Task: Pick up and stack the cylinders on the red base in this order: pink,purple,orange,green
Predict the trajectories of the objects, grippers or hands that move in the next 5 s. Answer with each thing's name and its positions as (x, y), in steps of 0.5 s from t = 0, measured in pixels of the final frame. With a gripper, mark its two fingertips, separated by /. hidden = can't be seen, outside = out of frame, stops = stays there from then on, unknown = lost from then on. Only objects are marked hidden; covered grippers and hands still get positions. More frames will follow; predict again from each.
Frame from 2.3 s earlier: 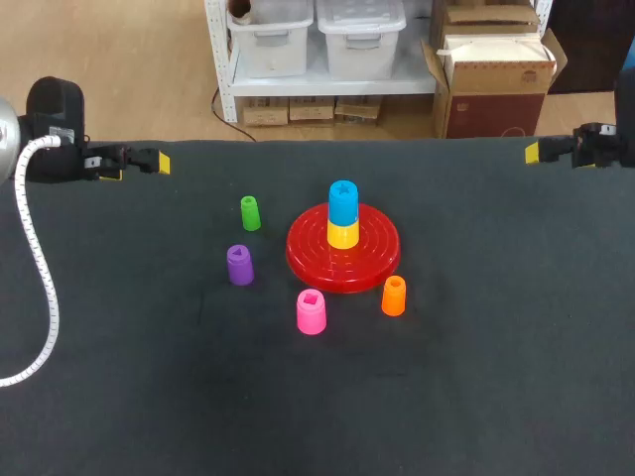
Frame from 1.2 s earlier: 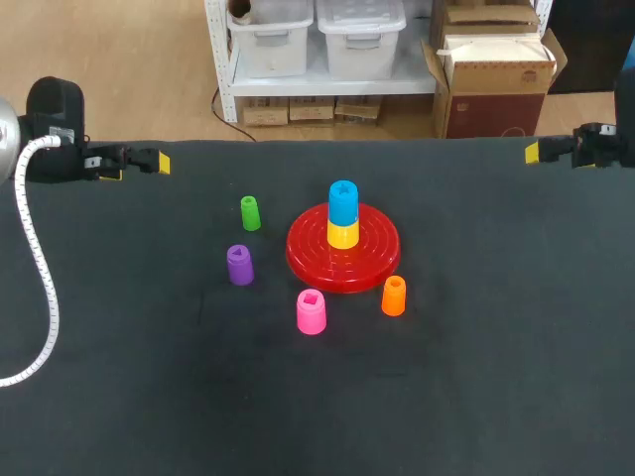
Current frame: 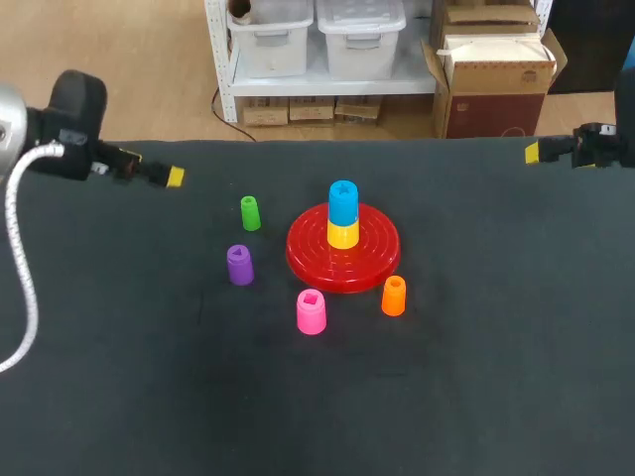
robot's left gripper: (138, 168)/(177, 183) (150, 185)/(168, 227) (151, 190)/(150, 240) (152, 199)/(153, 245) stops
robot's right gripper: (530, 158)/(574, 162) (530, 158)/(574, 162) (530, 158)/(574, 162) (530, 158)/(574, 162) (530, 158)/(574, 162) (530, 158)/(574, 162) (479, 177)/(520, 168) (369, 260)/(401, 224) (333, 311)/(347, 261) (318, 314)/(326, 265) (319, 324)/(327, 273)

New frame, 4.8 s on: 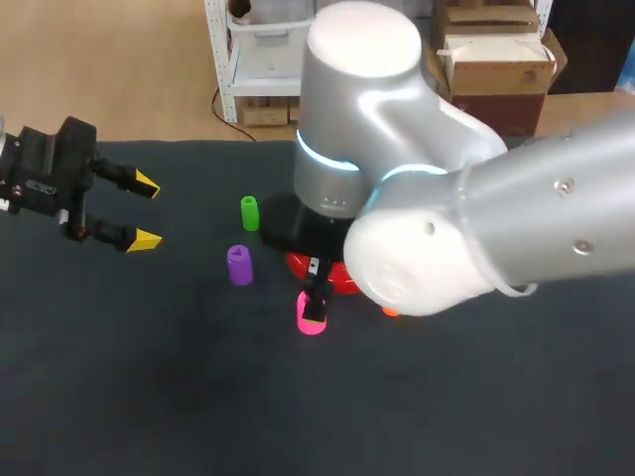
pink cylinder: (312, 311) (312, 312) (312, 313) (305, 262) (346, 175) (349, 170) (346, 182) stops
robot's right gripper: (314, 319)/(324, 269) (316, 330)/(322, 277) (314, 322)/(317, 288) (302, 268)/(305, 246) (355, 166)/(361, 146) (350, 168)/(356, 150) (351, 182)/(355, 164) (351, 186)/(354, 167) (347, 183)/(348, 165) (349, 192)/(352, 171) (330, 201)/(332, 153)

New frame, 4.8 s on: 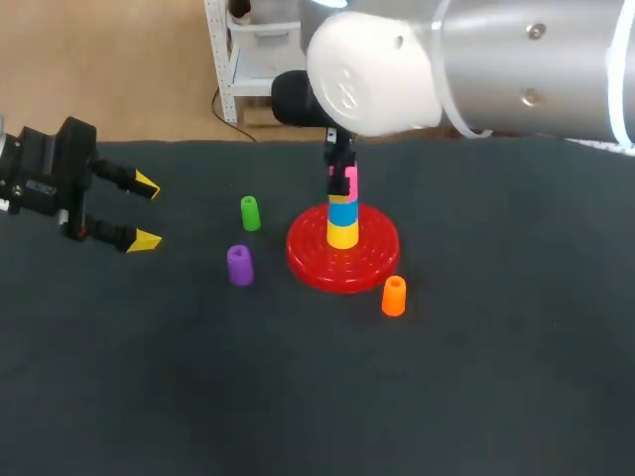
purple cylinder: (240, 265) (240, 265) (240, 265) (240, 265) (240, 265) (240, 265) (254, 241) (289, 182) (328, 144) (352, 144) (347, 150)
robot's right gripper: (338, 199)/(341, 156) (311, 239)/(307, 187) (264, 284)/(258, 234) (246, 282)/(245, 235) (245, 278)/(245, 233) (238, 278)/(238, 235) (241, 265)/(241, 248) (257, 199)/(257, 183) (346, 125)/(347, 109) (361, 139)/(360, 123) (345, 151)/(343, 135)

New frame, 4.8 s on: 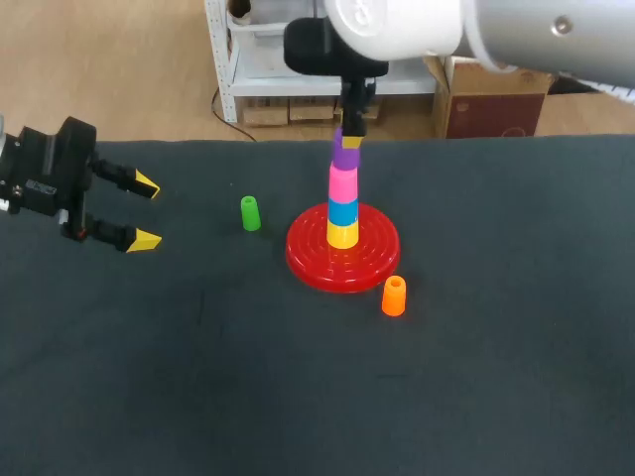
orange cylinder: (394, 296) (394, 296) (394, 296) (394, 296) (394, 296) (394, 296) (394, 296) (394, 296) (394, 296) (394, 296) (409, 213)
robot's right gripper: (349, 144)/(349, 129) (351, 151)/(350, 136) (351, 152)/(352, 136) (370, 157)/(383, 118) (401, 252)/(421, 211) (408, 286)/(430, 238) (398, 309)/(420, 261) (390, 306)/(406, 270) (394, 300)/(404, 280) (392, 297)/(401, 277) (402, 228)/(408, 213)

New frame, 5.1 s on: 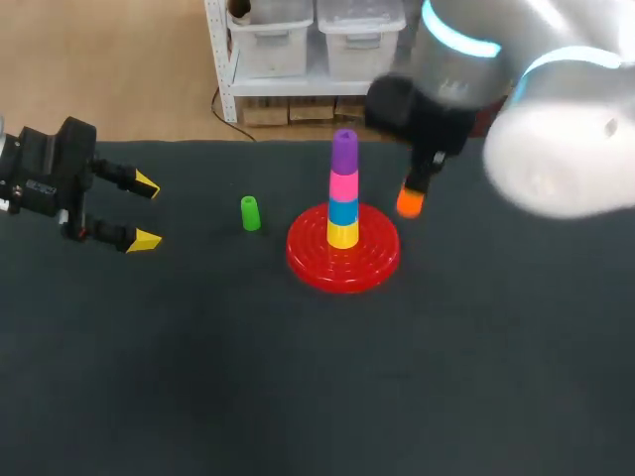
orange cylinder: (412, 196) (389, 134) (361, 118) (347, 119) (346, 121) (348, 123) (346, 124) (344, 122) (344, 122) hidden hidden
robot's right gripper: (412, 196)/(417, 181) (397, 117)/(397, 101) (361, 109)/(360, 95) (346, 112)/(345, 99) (343, 111)/(342, 98) (351, 113)/(351, 103) (346, 117)/(345, 106) (323, 124)/(321, 87) (282, 186)/(286, 148) (268, 221)/(275, 183) (258, 222)/(264, 184)

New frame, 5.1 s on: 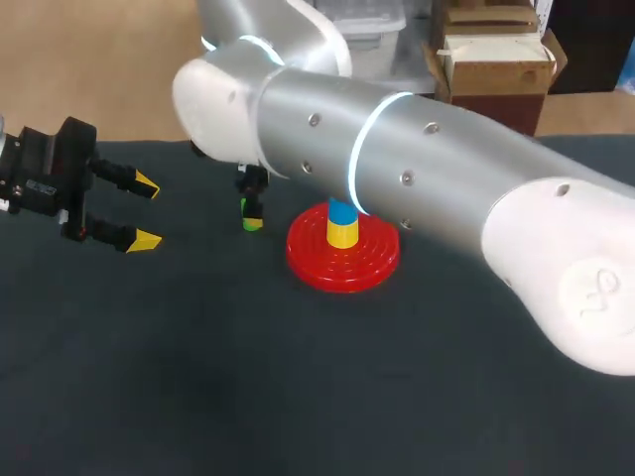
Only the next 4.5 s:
green cylinder: (250, 213) (250, 213) (250, 213) (250, 213) (261, 190) (288, 133) (316, 76) (346, 78) (347, 88) (342, 92)
robot's right gripper: (256, 223)/(262, 184) (248, 221)/(253, 181) (247, 221)/(252, 179) (247, 218)/(251, 186) (248, 208)/(250, 195) (249, 164)/(249, 152) (318, 65)/(318, 54) (348, 68)/(346, 58) (353, 82)/(349, 71) (343, 88)/(339, 75)

